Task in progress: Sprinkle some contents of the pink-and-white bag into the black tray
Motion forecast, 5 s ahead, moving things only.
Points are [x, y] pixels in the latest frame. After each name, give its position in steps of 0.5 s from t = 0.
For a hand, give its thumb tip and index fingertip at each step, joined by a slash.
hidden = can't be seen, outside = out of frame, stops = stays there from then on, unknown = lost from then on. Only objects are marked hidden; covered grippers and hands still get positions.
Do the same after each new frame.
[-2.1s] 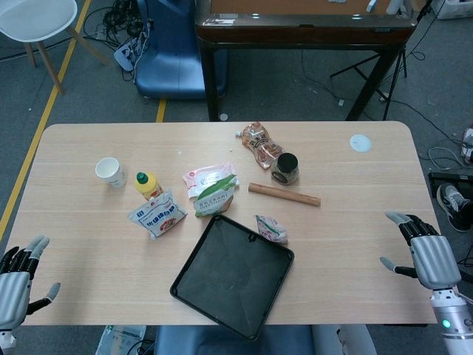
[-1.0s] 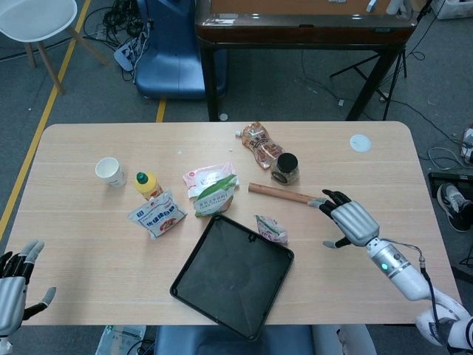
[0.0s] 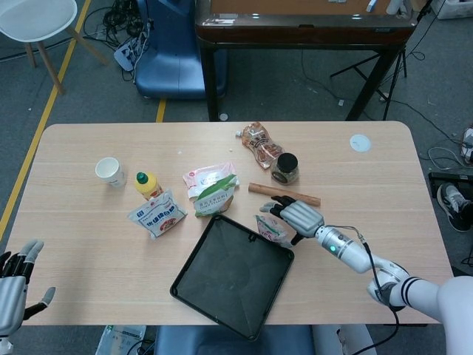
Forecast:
small pink-and-white bag with green zip strip: [271, 229] [279, 230] [293, 231] [316, 247] [312, 256] [307, 257] [307, 257] [307, 257] [308, 257] [308, 251] [302, 236]
right robot hand: [282, 243]/[260, 209] [286, 242]/[269, 213] [297, 243]/[286, 216] [321, 258]/[312, 231] [317, 270]/[308, 240] [319, 270]/[311, 233] [320, 268]/[310, 237] [316, 272]/[304, 240] [314, 270]/[301, 239] [312, 263]/[301, 235] [308, 246]/[294, 217]

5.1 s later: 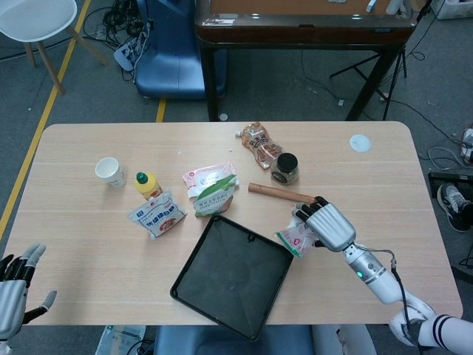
small pink-and-white bag with green zip strip: [301, 233] [271, 233] [260, 232] [263, 227] [268, 222] [271, 225] [272, 228] [281, 232] [298, 235] [307, 244] [307, 251]
left robot hand: [54, 292]/[38, 244] [50, 292]/[33, 245] [49, 292]/[32, 245] [48, 292]/[31, 245] [47, 293]/[29, 245] [47, 293]/[28, 246] [48, 293]/[31, 245] [53, 292]/[37, 244] [57, 293]/[41, 244] [58, 294]/[43, 246] [60, 294]/[45, 246]
right robot hand: [307, 243]/[293, 213] [280, 233]/[266, 205] [268, 229]/[252, 204] [268, 225]/[252, 202] [272, 222]/[257, 200] [274, 225]/[261, 202] [280, 228]/[268, 203] [290, 238]/[281, 209] [299, 249]/[295, 219] [307, 258]/[306, 228] [309, 264]/[305, 234]

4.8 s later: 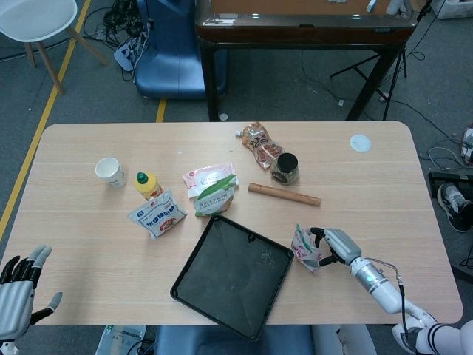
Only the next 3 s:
right robot hand: [308, 263]/[305, 232] [310, 267]/[305, 236] [312, 265]/[305, 234] [314, 268]/[304, 234] [319, 270]/[310, 235] [343, 258]/[338, 220] [382, 252]/[387, 215]

